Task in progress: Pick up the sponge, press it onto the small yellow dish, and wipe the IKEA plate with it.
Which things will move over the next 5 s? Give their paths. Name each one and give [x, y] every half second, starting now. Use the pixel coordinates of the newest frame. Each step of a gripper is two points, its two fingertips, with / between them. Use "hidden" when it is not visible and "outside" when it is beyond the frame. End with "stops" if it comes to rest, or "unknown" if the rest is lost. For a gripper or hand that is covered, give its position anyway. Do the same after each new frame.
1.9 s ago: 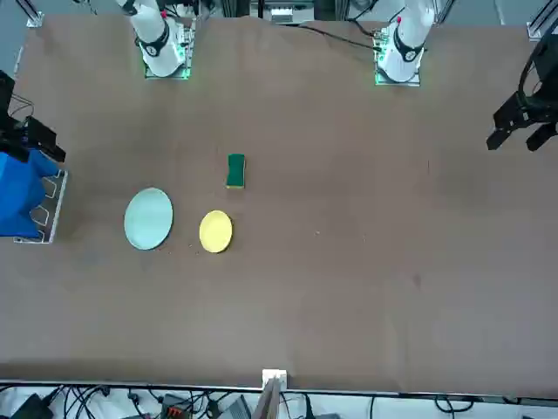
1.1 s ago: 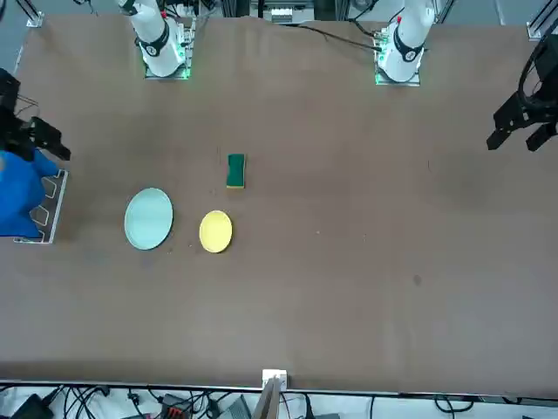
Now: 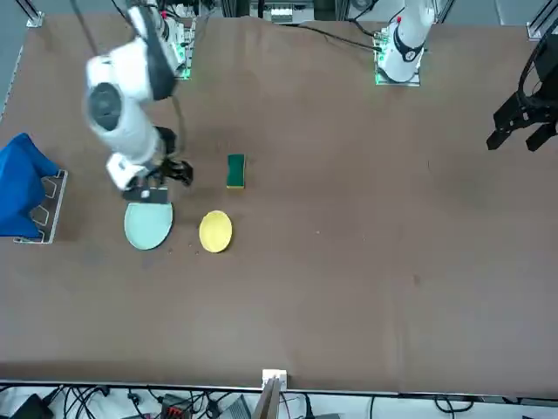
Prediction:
green and yellow sponge: [235, 171] [235, 171] [235, 171] [235, 171] [235, 171] [235, 171] [235, 171] [232, 176] [220, 189] [208, 209] [211, 220]
left gripper: [161, 182]/[188, 182] [213, 173]/[233, 171] [224, 169]/[245, 168] [225, 170]/[246, 169] [225, 170]/[247, 169] [227, 170]/[247, 169] [230, 170]/[243, 170] [227, 175]/[238, 175] [215, 189]/[226, 189] [203, 209]/[214, 208] [205, 219]/[217, 218]

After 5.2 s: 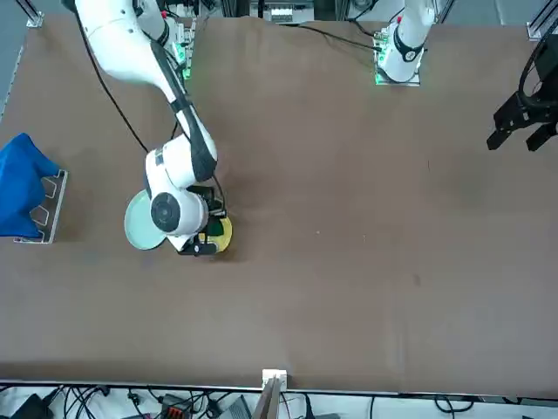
green and yellow sponge: [214, 222] [214, 224] [216, 227] [217, 230] [217, 231] [218, 231] [217, 232] [215, 234] [191, 225] [160, 224] [142, 214]
left gripper: [209, 221]/[221, 220] [209, 223]/[221, 222] [210, 226]/[222, 225] [212, 229]/[223, 228] [212, 230]/[224, 229] [213, 230]/[224, 229] [212, 231]/[223, 230] [210, 232]/[221, 231] [185, 223]/[197, 222] [154, 223]/[167, 222] [136, 213]/[147, 211]

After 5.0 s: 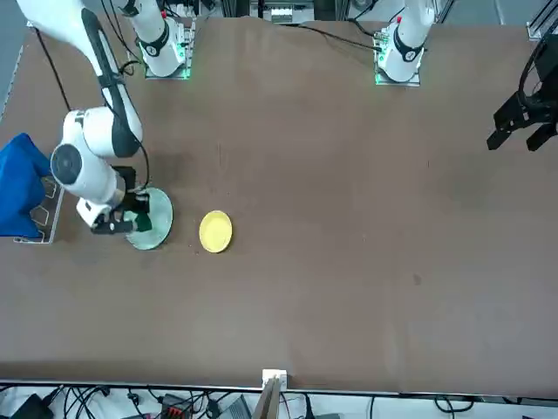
green and yellow sponge: [142, 214] [147, 208] [147, 208] [141, 212] [131, 218] [131, 230] [139, 237] [149, 237] [152, 229] [149, 219] [147, 208]
left gripper: [136, 213]/[147, 211] [141, 207]/[152, 205] [141, 207]/[153, 205] [136, 212]/[147, 209] [126, 218]/[137, 214] [125, 231]/[137, 226] [134, 238]/[145, 234] [143, 237]/[155, 234] [146, 229]/[158, 228] [144, 218]/[156, 216] [142, 207]/[153, 205]

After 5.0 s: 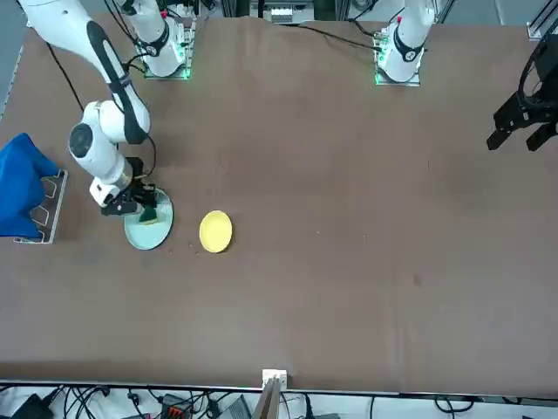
green and yellow sponge: [147, 208] [140, 211] [134, 217] [145, 229] [152, 228] [180, 205] [208, 182] [228, 165] [235, 159] stops
left gripper: [142, 207]/[153, 205] [135, 212]/[146, 209] [129, 218]/[140, 215] [139, 229]/[151, 225] [146, 228]/[158, 225] [175, 204]/[186, 202] [203, 181]/[214, 179] [223, 163]/[233, 163] [229, 158]/[240, 158] [226, 158]/[245, 157] [217, 160]/[239, 159]

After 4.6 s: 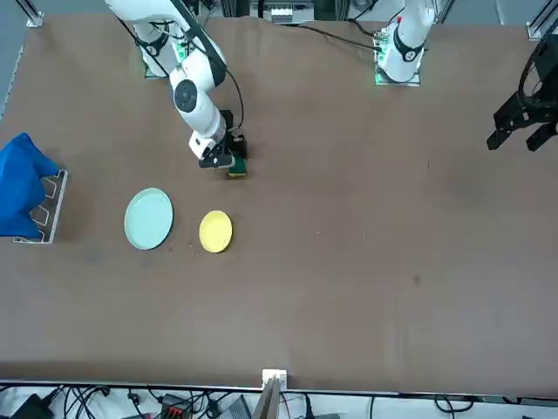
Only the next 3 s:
left gripper: [225, 158]/[246, 157] [214, 161]/[237, 160] [175, 187]/[202, 189] [123, 197]/[155, 202] [61, 182]/[98, 188] [35, 164]/[74, 168] [42, 152]/[80, 155]

